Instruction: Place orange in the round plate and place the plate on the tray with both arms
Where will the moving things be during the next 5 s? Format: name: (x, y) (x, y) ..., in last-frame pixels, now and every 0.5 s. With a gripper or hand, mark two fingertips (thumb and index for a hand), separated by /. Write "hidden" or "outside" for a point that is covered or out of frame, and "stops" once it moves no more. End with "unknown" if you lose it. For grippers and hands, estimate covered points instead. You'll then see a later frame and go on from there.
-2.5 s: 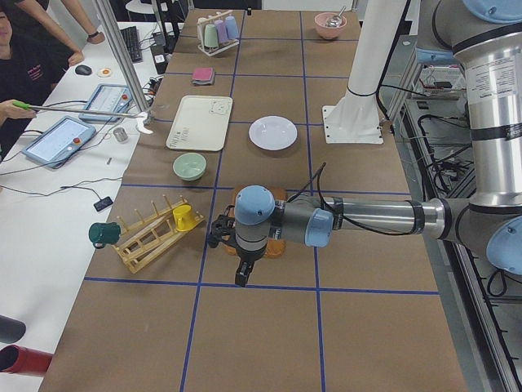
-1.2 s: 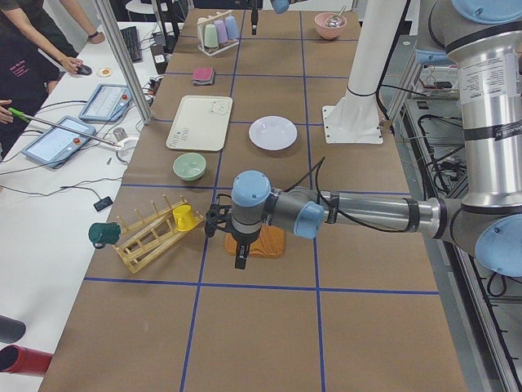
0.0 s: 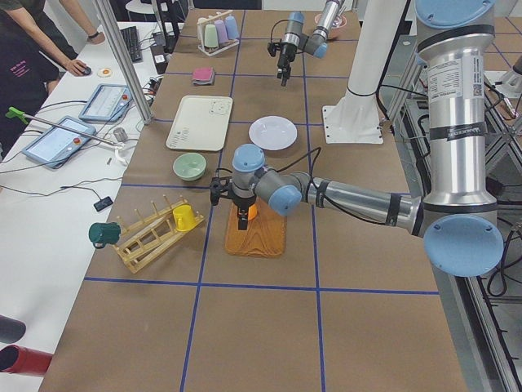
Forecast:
orange: (247, 211) (247, 211) (247, 211) (247, 211) (247, 210) (249, 200) (257, 174) (266, 148) (271, 133) stops
left gripper: (242, 229)/(244, 220) (243, 225)/(245, 216) (244, 221)/(246, 211) (245, 219)/(247, 209) (245, 218)/(247, 208) (248, 209)/(249, 199) (256, 182)/(257, 173) (265, 156)/(266, 147) (271, 140)/(271, 132) (267, 140)/(268, 132) (262, 139)/(263, 132)
right gripper: (283, 87)/(285, 82) (286, 93)/(285, 88) (289, 99)/(286, 94) (290, 101)/(286, 96) (289, 101)/(285, 96) (287, 102)/(283, 97) (283, 105)/(279, 100) (279, 107)/(275, 103) (277, 109)/(272, 105) (277, 111)/(273, 107) (277, 114)/(273, 110)

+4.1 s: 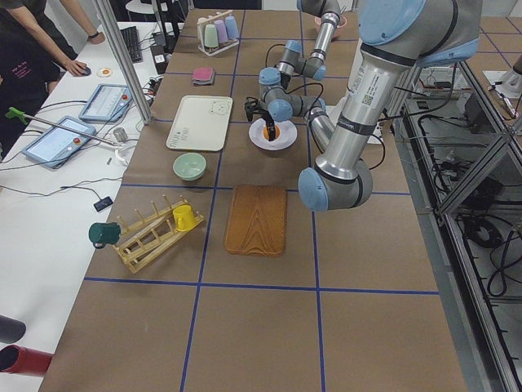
orange: (272, 133) (272, 135) (273, 136) hidden hidden hidden hidden (198, 116) stops
white round plate: (272, 132) (272, 132) (272, 132) (270, 132) (267, 132) (264, 132) (238, 123) (213, 113) (205, 112) stops
left gripper: (272, 140)/(272, 132) (266, 140)/(267, 132) (261, 139)/(262, 132) (249, 149)/(250, 142) (233, 166)/(235, 158) (218, 182)/(220, 174) (212, 193)/(216, 185) (207, 204)/(211, 196) (206, 206)/(210, 198) stops
right gripper: (277, 109)/(272, 105) (277, 111)/(273, 108) (277, 114)/(273, 111) (274, 115)/(272, 112) (270, 115)/(271, 112) (265, 115)/(269, 112) (244, 107)/(247, 104) (224, 100)/(226, 96) (216, 99)/(219, 96) (217, 98)/(220, 95) (226, 85)/(228, 81)
human hand with wristwatch: (91, 38)/(87, 42) (91, 38)/(87, 42) (91, 38)/(87, 42) (91, 38)/(87, 42) (91, 38)/(87, 42) (91, 38)/(87, 42) (91, 38)/(87, 42) (91, 38)/(87, 42) (91, 38)/(87, 42) (94, 37)/(92, 40) (108, 32)/(112, 32)

